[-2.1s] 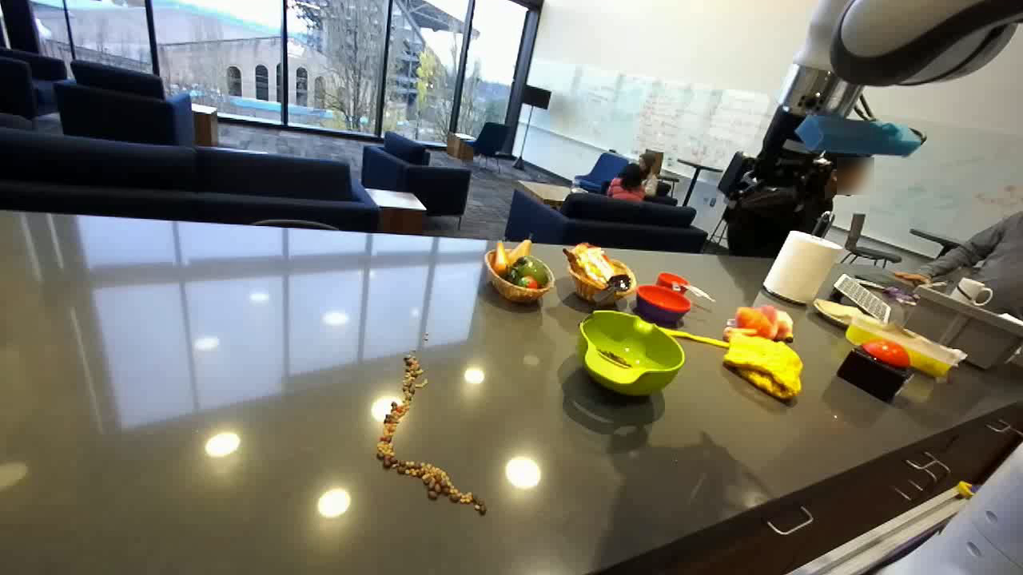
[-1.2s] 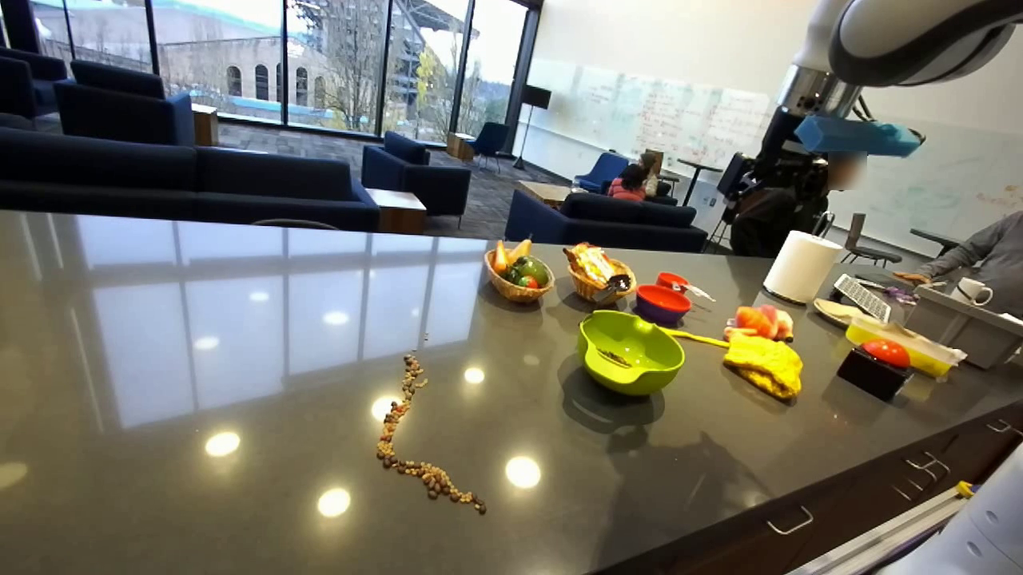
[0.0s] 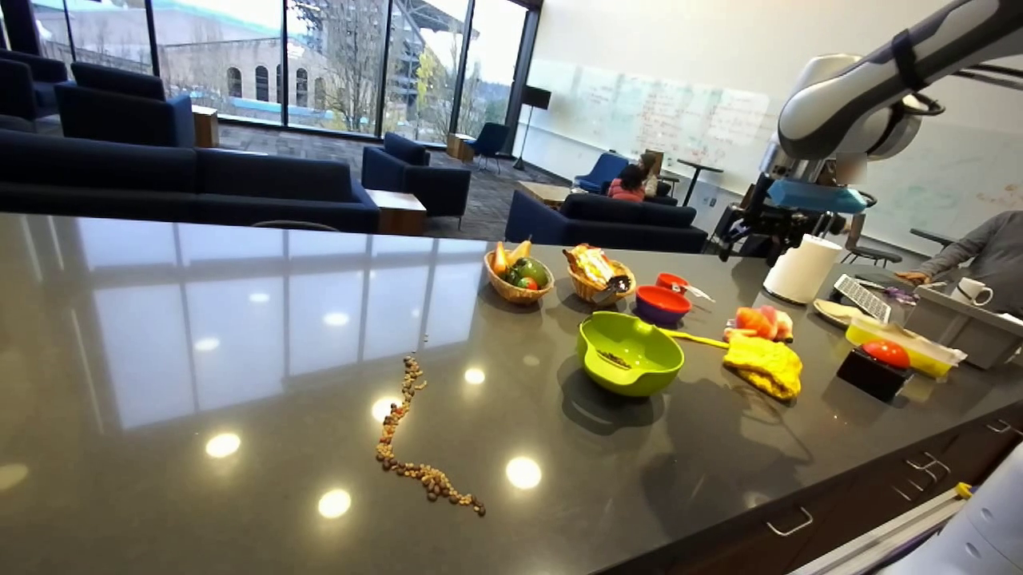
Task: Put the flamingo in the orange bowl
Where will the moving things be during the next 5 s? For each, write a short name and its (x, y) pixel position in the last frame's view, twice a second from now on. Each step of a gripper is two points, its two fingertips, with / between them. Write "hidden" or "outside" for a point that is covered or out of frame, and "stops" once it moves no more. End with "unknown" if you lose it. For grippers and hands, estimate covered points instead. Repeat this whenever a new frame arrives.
gripper: (766, 267)/(723, 262) (770, 268)/(727, 261) (768, 268)/(725, 261) (769, 270)/(727, 264) (787, 272)/(746, 267) (790, 282)/(750, 276) (790, 303)/(750, 294) (784, 319)/(744, 309) (779, 321)/(741, 311) (774, 329)/(737, 320) (765, 334)/(746, 330)

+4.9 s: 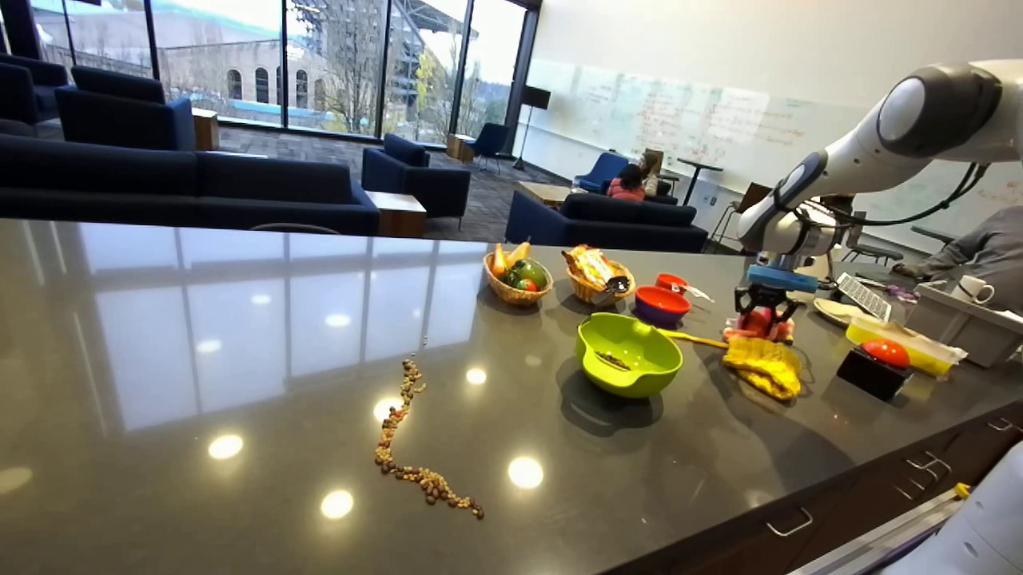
pink plush flamingo: (761, 326) (759, 326) (756, 312) (750, 296) (732, 282) (706, 277) (690, 275) (678, 281) (672, 281) (672, 288) (674, 294)
gripper: (766, 335)/(744, 330) (758, 328)/(749, 326) (755, 313)/(745, 311) (751, 292)/(742, 290) (733, 282)/(724, 282) (709, 276)/(701, 277) (698, 271)/(690, 273) (686, 277)/(677, 279) (673, 279)/(666, 282) (683, 284)/(675, 287) (688, 299)/(680, 302)

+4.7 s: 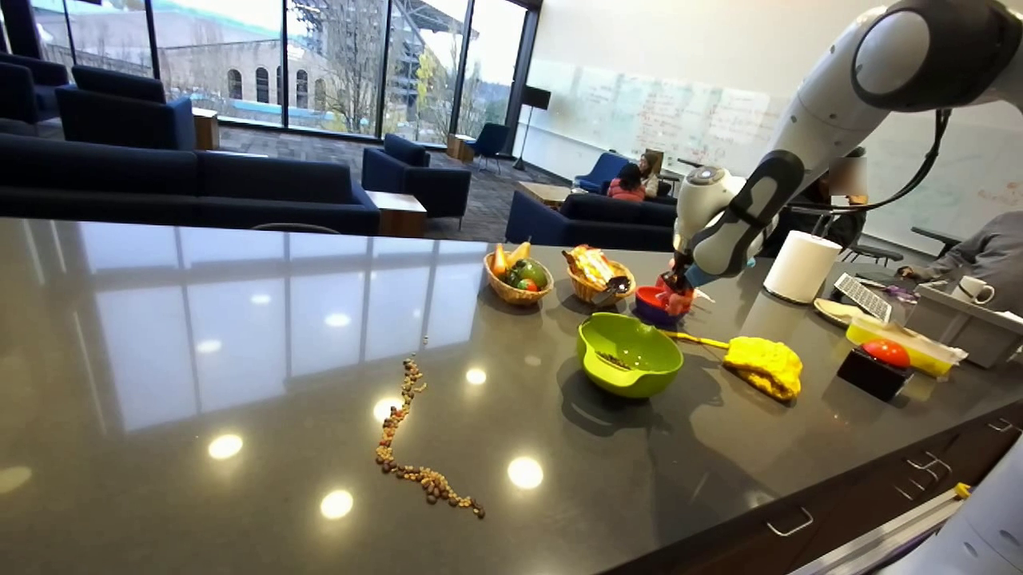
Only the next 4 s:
gripper: (689, 293)/(681, 296) (681, 296)/(673, 299) (678, 289)/(671, 292) (686, 290)/(676, 294) (691, 283)/(664, 293) (702, 269)/(669, 279) (724, 266)/(690, 275) (720, 270)/(687, 274) (725, 279)/(692, 283)

